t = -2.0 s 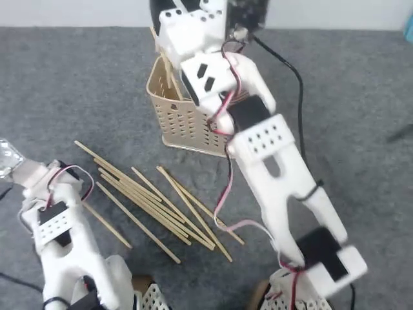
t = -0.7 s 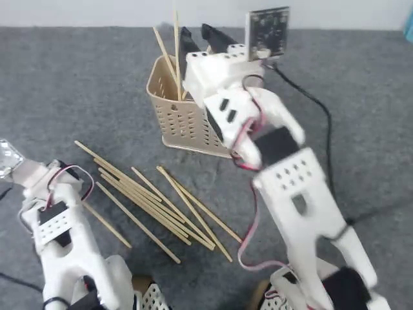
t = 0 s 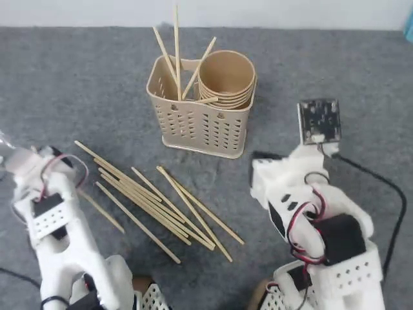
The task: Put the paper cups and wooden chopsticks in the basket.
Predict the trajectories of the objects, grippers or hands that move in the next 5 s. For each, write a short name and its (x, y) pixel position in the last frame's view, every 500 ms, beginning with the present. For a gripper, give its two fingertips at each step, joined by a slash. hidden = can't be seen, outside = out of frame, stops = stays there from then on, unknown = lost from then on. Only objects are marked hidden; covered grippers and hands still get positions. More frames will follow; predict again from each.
wooden chopstick: (80, 192) (50, 98) (107, 41) (152, 36) (168, 61) (172, 75) stops
left gripper: (44, 161)/(48, 158) (7, 51)/(12, 49) (71, 6)/(78, 5) (134, 0)/(140, 0) (141, 9)/(170, 10) (83, 45)/(117, 43) (50, 95)/(75, 87) (56, 144)/(77, 132) (62, 152)/(80, 139) (74, 152)/(85, 143) (78, 145)/(83, 141)
right gripper: (252, 159)/(256, 154) (264, 184)/(267, 178) stops

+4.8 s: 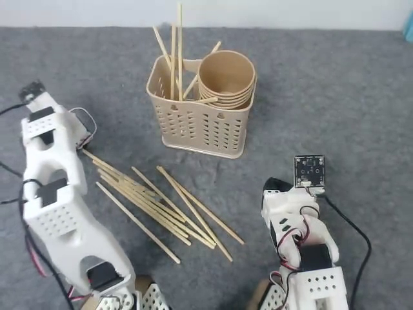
wooden chopstick: (113, 169) (114, 166) (111, 166) (108, 166) (106, 164) stops
wooden chopstick: (196, 214) (196, 214) (196, 214) (196, 214) (196, 214) (196, 214) (196, 214) (196, 214) (193, 189) (190, 157) (183, 120)
wooden chopstick: (201, 205) (201, 205) (201, 205) (201, 205) (201, 205) (201, 205) (201, 205) (201, 205) (199, 181) (198, 151) (192, 115)
left gripper: (77, 150)/(82, 146) (80, 138)/(85, 134) (75, 142)/(79, 138) (71, 146)/(74, 141) (69, 145)/(72, 140) (68, 143)/(71, 138) stops
right gripper: (266, 183)/(270, 178) (266, 183)/(270, 178) (239, 187)/(244, 182) (213, 191)/(218, 186) (191, 192)/(200, 184) (170, 192)/(183, 181) (166, 192)/(180, 181) (170, 185)/(176, 180) (170, 154)/(175, 150) (169, 118)/(175, 114) (167, 72)/(176, 68)

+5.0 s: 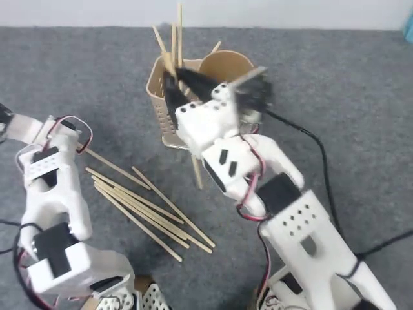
wooden chopstick: (106, 162) (106, 162) (106, 162) (107, 162) (108, 162) (108, 161) (108, 161) (86, 128) (113, 74) (137, 36) (153, 60)
wooden chopstick: (183, 120) (185, 60) (186, 43) (190, 59) (193, 74) (194, 77) stops
wooden chopstick: (192, 115) (191, 55) (192, 42) (193, 57) (195, 73) (195, 76) stops
left gripper: (69, 141)/(72, 137) (69, 141)/(72, 137) (69, 141)/(72, 137) (70, 141)/(74, 136) (71, 140)/(75, 136) (72, 140)/(75, 136) (72, 140)/(75, 136) (35, 96)/(40, 91) (73, 43)/(79, 40) (103, 0)/(114, 0) (103, 0)/(135, 0)
right gripper: (167, 72)/(176, 68) (181, 8)/(195, 7) (171, 1)/(183, 1) (188, 6)/(204, 6) (205, 11)/(224, 11) (231, 97)/(237, 96) (256, 172)/(261, 168) (264, 172)/(268, 167) stops

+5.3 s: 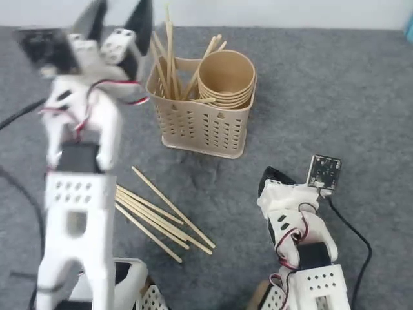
wooden chopstick: (134, 196) (134, 196) (134, 196) (134, 196) (127, 202) (117, 208) (108, 178) (106, 172) (108, 174) stops
wooden chopstick: (137, 223) (137, 223) (137, 223) (137, 223) (135, 225) (132, 230) stops
wooden chopstick: (141, 215) (141, 215) (141, 215) (141, 215) (139, 218) (135, 222) stops
wooden chopstick: (139, 208) (139, 208) (139, 208) (139, 208) (130, 215) (111, 234) (109, 238) stops
wooden chopstick: (163, 220) (163, 220) (163, 220) (163, 220) (159, 225) (157, 232) (163, 227) stops
left gripper: (103, 0)/(148, 0) (26, 116)/(56, 98) (64, 173)/(85, 157) (78, 181)/(95, 164) (86, 180)/(97, 169) (88, 172)/(92, 168) (59, 124)/(76, 111) (43, 132)/(64, 115) (33, 155)/(54, 138) (31, 171)/(52, 153) (35, 181)/(55, 164)
right gripper: (265, 172)/(269, 167) (265, 172)/(269, 167) (265, 172)/(269, 167) (265, 172)/(269, 167) (265, 172)/(269, 167) (265, 173)/(269, 168) (265, 173)/(269, 168) (258, 185)/(262, 179) (249, 200)/(254, 193) (225, 203)/(232, 195) (191, 198)/(201, 189)

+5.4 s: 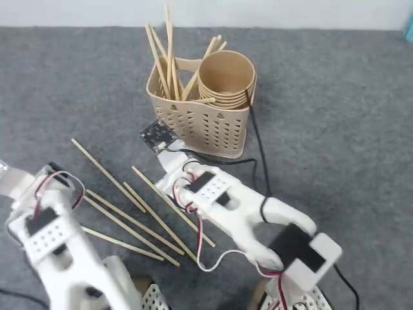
wooden chopstick: (174, 207) (174, 207) (174, 205) (183, 158) (192, 111) (197, 55) (190, 52) (191, 76) stops
left gripper: (37, 189)/(57, 172) (29, 200)/(45, 184) (28, 200)/(44, 184) (29, 199)/(45, 183) (30, 198)/(46, 181) (30, 197)/(46, 181) (32, 195)/(49, 179) (32, 195)/(49, 179) (38, 193)/(56, 177) (53, 174)/(71, 159) (68, 153)/(86, 139)
right gripper: (164, 195)/(177, 183) (147, 192)/(160, 181) (146, 181)/(151, 178) (155, 127)/(161, 123) (163, 72)/(171, 68) (176, 0)/(183, 0) (170, 0)/(177, 0) (181, 3)/(200, 0) (215, 81)/(225, 79) (232, 157)/(236, 153) (237, 184)/(241, 179)

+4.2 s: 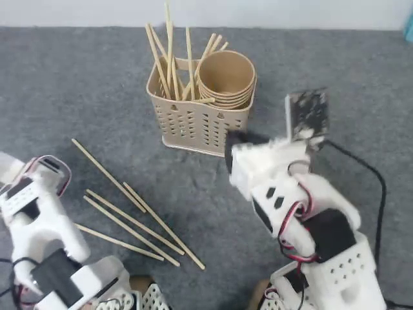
wooden chopstick: (108, 175) (108, 175) (108, 175) (102, 165) (98, 144) (114, 87) (117, 58) (122, 50) (134, 40) (150, 56) (163, 74)
left gripper: (42, 191)/(60, 176) (60, 163)/(78, 148) (71, 153)/(88, 140) (69, 136)/(81, 128) (69, 105)/(74, 101) (90, 36)/(96, 34) (90, 3)/(97, 2) (93, 0)/(100, 0) (103, 0)/(110, 0) (121, 9)/(145, 10) (121, 22)/(165, 23)
right gripper: (228, 134)/(233, 131) (235, 172)/(239, 167) (236, 184)/(240, 179) (236, 183)/(240, 178) (236, 183)/(240, 178) (239, 182)/(243, 177) stops

